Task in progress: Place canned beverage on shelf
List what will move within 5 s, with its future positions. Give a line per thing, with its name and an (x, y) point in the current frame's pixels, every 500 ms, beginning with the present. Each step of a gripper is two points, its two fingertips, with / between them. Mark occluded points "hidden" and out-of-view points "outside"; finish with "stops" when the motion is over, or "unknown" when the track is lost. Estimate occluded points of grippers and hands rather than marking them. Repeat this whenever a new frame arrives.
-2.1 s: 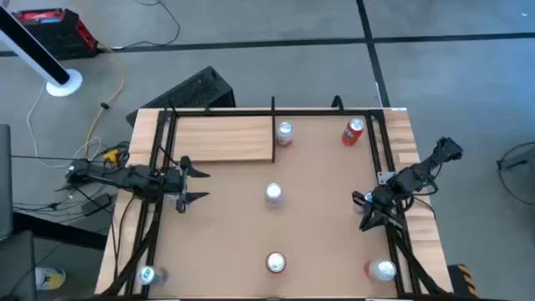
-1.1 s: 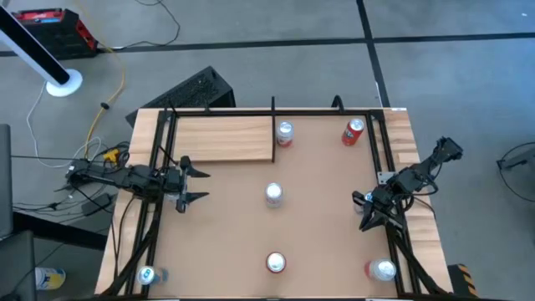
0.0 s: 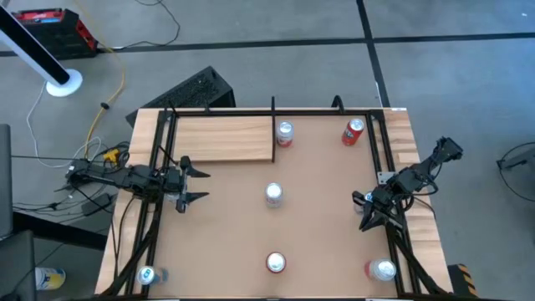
robot's left gripper: (210, 177)/(209, 193) (210, 177)/(209, 193) (210, 177)/(209, 193) (211, 179)/(209, 193) (210, 173)/(208, 185) (207, 166)/(207, 179) (211, 158)/(215, 172) (252, 162)/(256, 180) (279, 175)/(279, 193) (281, 177)/(279, 198) (284, 183)/(281, 203)
robot's right gripper: (362, 231)/(360, 230) (362, 231)/(360, 230) (362, 231)/(360, 230) (363, 206)/(361, 203) (371, 162)/(372, 159) (348, 148)/(348, 148) (319, 156)/(319, 156) (313, 159)/(313, 159) stops

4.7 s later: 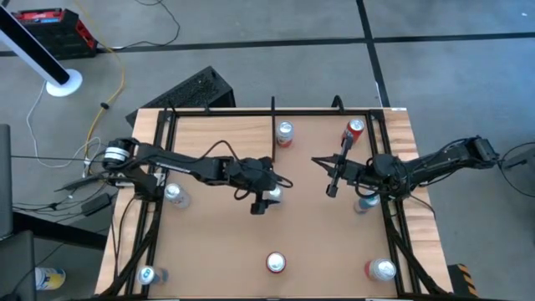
silver soda can: (274, 195) (274, 195) (274, 195) (274, 195) (266, 173) (258, 152) (256, 142) (258, 140) stops
robot's left gripper: (284, 182)/(281, 202) (282, 182)/(280, 202) (280, 182)/(278, 202) (280, 183)/(278, 199) (266, 166)/(267, 183) (258, 138)/(262, 153) (257, 126)/(263, 139) (257, 125)/(265, 142) (254, 114)/(263, 133) (258, 132)/(263, 152) (257, 146)/(260, 165)

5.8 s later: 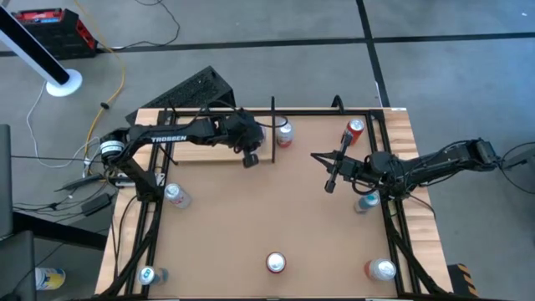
silver soda can: (258, 136) (257, 131) (257, 127) (257, 124) stops
robot's left gripper: (261, 143)/(261, 143) (260, 137)/(260, 137) (260, 130)/(260, 130) (258, 126)/(258, 126) (259, 124)/(259, 124) (232, 156)/(232, 156) (186, 180)/(186, 181) (177, 179)/(183, 190) (174, 182)/(181, 197) (174, 186)/(180, 201) (177, 189)/(182, 201)

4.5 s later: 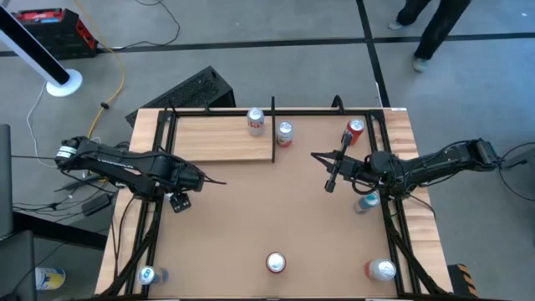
silver soda can: (177, 196) (177, 196) (208, 184) (240, 158) (251, 145) stops
robot's left gripper: (174, 186)/(180, 201) (177, 189)/(182, 201) (202, 170)/(207, 183) (240, 142)/(242, 156) (250, 129)/(251, 141) (250, 128)/(252, 145) (257, 121)/(259, 138) (265, 150)/(265, 166) (268, 213)/(261, 237) (284, 243)/(273, 263) (288, 256)/(274, 274)

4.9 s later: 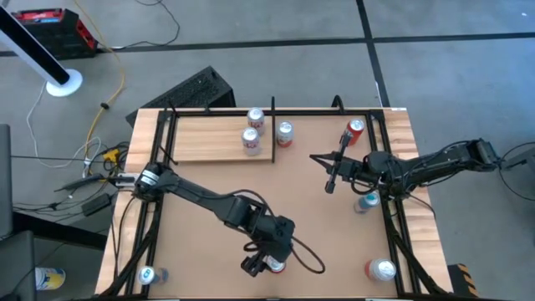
red soda can: (276, 263) (276, 263) (276, 263) (275, 263) (274, 260) (272, 253) (250, 204) (226, 150) (223, 135) (226, 130) (228, 125)
robot's left gripper: (287, 253)/(273, 271) (291, 259)/(276, 275) (291, 257)/(278, 275) (288, 262)/(275, 279) (284, 255)/(271, 272) (282, 248)/(272, 263) (265, 197)/(260, 214) (221, 134)/(226, 149) (224, 118)/(231, 130) (226, 116)/(234, 128) (224, 114)/(233, 125)

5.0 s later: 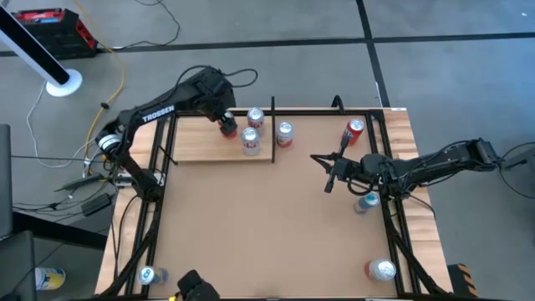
red soda can: (353, 132) (353, 132) (353, 132) (353, 132) (353, 132) (353, 132) (353, 132) (353, 132) (347, 135) (320, 146) (287, 173)
robot's left gripper: (224, 114)/(233, 125) (218, 100)/(227, 113) (218, 112)/(228, 128) (196, 111)/(208, 127) (170, 116)/(178, 132) (158, 104)/(174, 121) (139, 93)/(158, 110) (142, 94)/(161, 110) stops
robot's right gripper: (310, 156)/(311, 155) (310, 156)/(311, 155) (310, 157)/(310, 156) (320, 119)/(320, 119) (342, 115)/(347, 112) (351, 126)/(365, 120) (348, 127)/(364, 122) (349, 132)/(365, 127) (344, 131)/(356, 125) (323, 140)/(333, 130) (292, 179)/(295, 166)

